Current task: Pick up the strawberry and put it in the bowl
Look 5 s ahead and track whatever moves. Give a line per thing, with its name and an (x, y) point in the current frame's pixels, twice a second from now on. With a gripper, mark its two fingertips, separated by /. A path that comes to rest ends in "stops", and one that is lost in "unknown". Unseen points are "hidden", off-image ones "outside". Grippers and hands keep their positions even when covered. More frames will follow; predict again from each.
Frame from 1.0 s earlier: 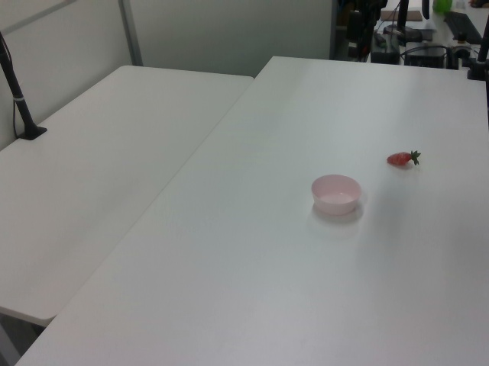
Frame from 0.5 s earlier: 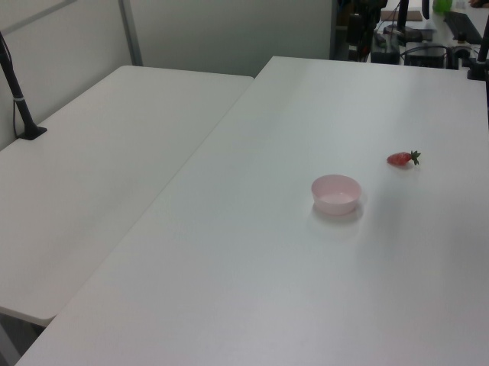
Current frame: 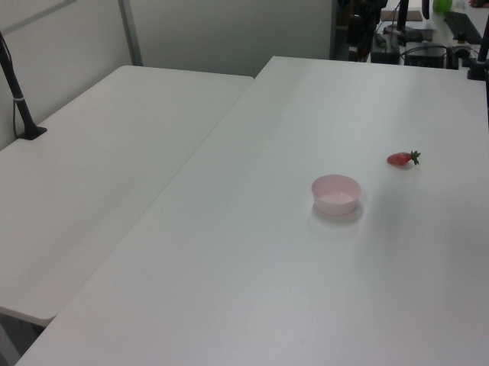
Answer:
red strawberry: (402, 159) (402, 159) (402, 159) (402, 159) (402, 159) (402, 159) (401, 159) (393, 148) (370, 142) (344, 175) (337, 189)
gripper: (367, 48)/(354, 62) (368, 49)/(356, 63) (387, 62)/(383, 77) (401, 109)/(394, 125) (404, 143)/(393, 160) (404, 155)/(395, 169) (400, 160)/(395, 168) (395, 151)/(390, 159) (368, 147)/(362, 153) (345, 178)/(337, 185) (338, 185)/(329, 193)

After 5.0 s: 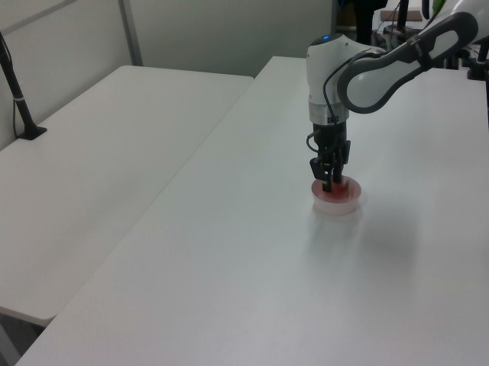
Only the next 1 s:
gripper: (338, 185)/(329, 193) (339, 156)/(320, 171) (374, 82)/(353, 95)

